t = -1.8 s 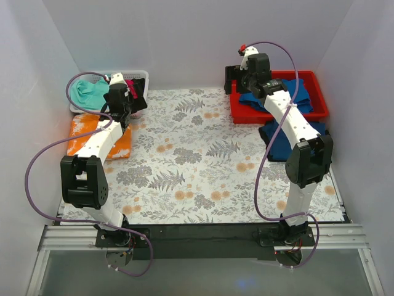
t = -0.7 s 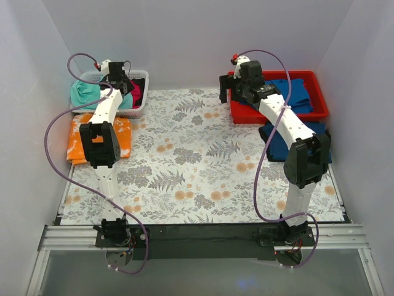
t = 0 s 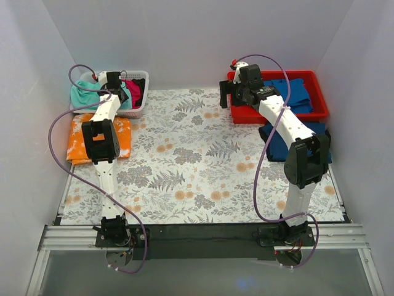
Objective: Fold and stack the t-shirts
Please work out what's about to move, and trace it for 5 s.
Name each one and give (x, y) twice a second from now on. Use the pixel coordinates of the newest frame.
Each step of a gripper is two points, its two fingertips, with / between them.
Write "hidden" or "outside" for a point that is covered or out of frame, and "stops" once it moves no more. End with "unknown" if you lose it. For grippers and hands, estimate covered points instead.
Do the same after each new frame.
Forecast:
teal t-shirt: (99, 95) (99, 94) (111, 83) (133, 86) (168, 116) (196, 156) (192, 159) (188, 157) (187, 146) (190, 151) (189, 131)
robot's left gripper: (116, 105)/(118, 97) (116, 100)/(117, 100) (107, 75)/(107, 74) (104, 39)/(104, 38) (153, 79)/(153, 78) (183, 144)/(183, 144) (173, 155)/(173, 155) (169, 153)/(169, 152) (151, 132)/(152, 131) (139, 116)/(139, 116) (128, 116)/(128, 116)
robot's right gripper: (221, 102)/(240, 99) (216, 106)/(234, 102) (214, 105)/(233, 102) (218, 101)/(237, 99) (227, 89)/(249, 86) (224, 129)/(238, 126) (216, 154)/(229, 149) (218, 158)/(218, 158) (231, 130)/(231, 130) (259, 113)/(259, 113) (270, 130)/(270, 130)

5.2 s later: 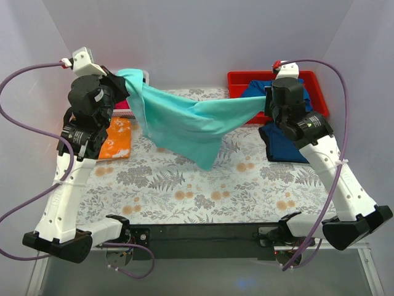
teal t-shirt: (188, 119) (168, 104) (172, 145) (188, 149) (189, 139) stops
robot's left gripper: (125, 76)/(125, 76) (96, 51)/(96, 51) (148, 65)/(148, 65) (156, 81)/(156, 81) (154, 86)/(164, 73) (160, 139)/(171, 125) (154, 179)/(161, 166) (155, 189)/(160, 179) (157, 188)/(160, 181) (158, 192)/(161, 186) (158, 191)/(158, 191)
robot's right gripper: (273, 101)/(273, 101) (269, 106)/(269, 106) (247, 143)/(247, 143) (249, 152)/(249, 152) (249, 155)/(249, 155) (244, 156)/(246, 155) (241, 154)/(247, 153) (242, 155)/(248, 155) (242, 153)/(249, 153) (243, 155)/(250, 155) (244, 156)/(250, 156)

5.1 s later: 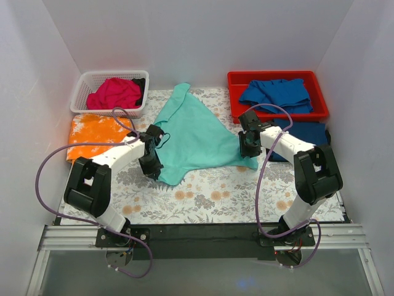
teal t-shirt: (192, 138) (190, 135) (186, 133) (183, 135) (180, 135) (181, 136) (180, 111) (183, 91) (184, 95) (189, 84) (198, 50)
robot's left gripper: (157, 178)/(157, 178) (147, 128)/(147, 128) (131, 122)/(131, 122) (127, 129)/(127, 129) (124, 132)/(124, 132) (123, 124)/(123, 124) (116, 57)/(116, 57) (109, 26)/(109, 26) (78, 11)/(78, 11) (133, 23)/(133, 23) (109, 2)/(109, 2)
robot's right gripper: (244, 156)/(250, 156) (241, 153)/(257, 152) (242, 170)/(255, 169) (228, 181)/(239, 178) (226, 184)/(228, 183) (234, 169)/(234, 169) (254, 79)/(254, 79) (272, 71)/(272, 71) (284, 57)/(284, 57) (280, 43)/(280, 43) (292, 26)/(292, 26)

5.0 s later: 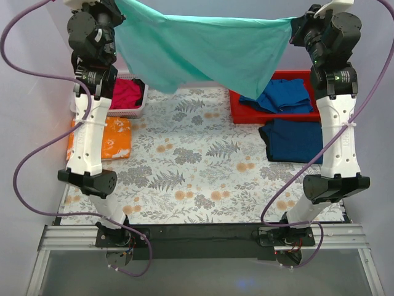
teal t-shirt: (198, 49) (198, 103) (198, 132) (197, 136) (197, 136) (196, 136) (194, 136) (192, 124) (184, 106) (167, 85) (167, 80)
robot's left gripper: outside (136, 132)/(136, 132) (136, 163)/(136, 163) (135, 170)/(135, 170) (133, 173)/(133, 173) (133, 175)/(133, 175) (132, 175)/(132, 175) (131, 145)/(131, 145) (117, 65)/(117, 65) (90, 30)/(90, 30) outside
robot's right gripper: (296, 19)/(296, 19) (260, 140)/(260, 140) (260, 168)/(260, 168) (257, 176)/(269, 180) (259, 173)/(266, 175) (250, 169)/(257, 170) (248, 169)/(248, 169) (259, 159)/(259, 159) (254, 90)/(254, 90) (266, 63)/(266, 63) (263, 46)/(263, 46)

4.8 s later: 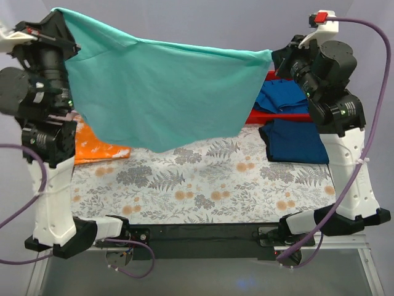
teal t-shirt: (161, 89) (175, 69) (175, 53) (200, 107) (201, 136) (202, 148) (201, 155) (201, 157) (201, 150) (201, 147) (201, 146)
robot's left gripper: (65, 7)/(65, 7) (131, 18)/(131, 18) outside (140, 153)/(140, 153) (141, 152)/(141, 152) (134, 165)/(134, 165) (135, 180)/(135, 180) (137, 196)/(137, 196) (135, 162)/(135, 162) (139, 154)/(139, 154) (141, 149)/(146, 138)
robot's right gripper: (274, 51)/(274, 51) (254, 52)/(254, 52) (288, 34)/(288, 34) (259, 172)/(259, 172) (260, 191)/(260, 191) (264, 200)/(264, 200) (266, 203)/(266, 203) (267, 200)/(267, 200) (266, 180)/(266, 180) (267, 171)/(267, 171) (263, 156)/(271, 159)

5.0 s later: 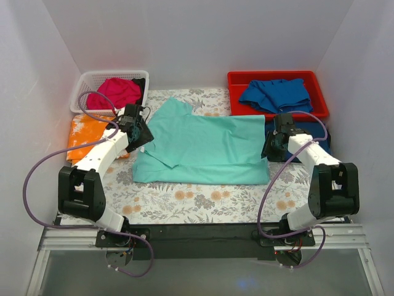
teal t-shirt: (201, 146) (201, 146) (201, 146) (201, 147) (202, 150) (202, 152) (201, 157) (198, 163) stops
robot's left gripper: (141, 149)/(146, 137) (145, 155)/(153, 141) (150, 167)/(156, 157) (144, 192)/(150, 182) (142, 193)/(148, 182) (146, 171)/(151, 160) (143, 186)/(148, 176) (141, 203)/(145, 192) (140, 168)/(145, 158) (166, 182)/(173, 175) (165, 187)/(172, 180)
robot's right gripper: (263, 156)/(271, 159) (258, 155)/(266, 157) (244, 173)/(250, 173) (243, 173)/(250, 174) (249, 184)/(255, 184) (249, 184)/(255, 184) (249, 184)/(255, 184) (249, 185)/(255, 185) (253, 175)/(260, 175) (249, 150)/(256, 150) (248, 150)/(255, 150)

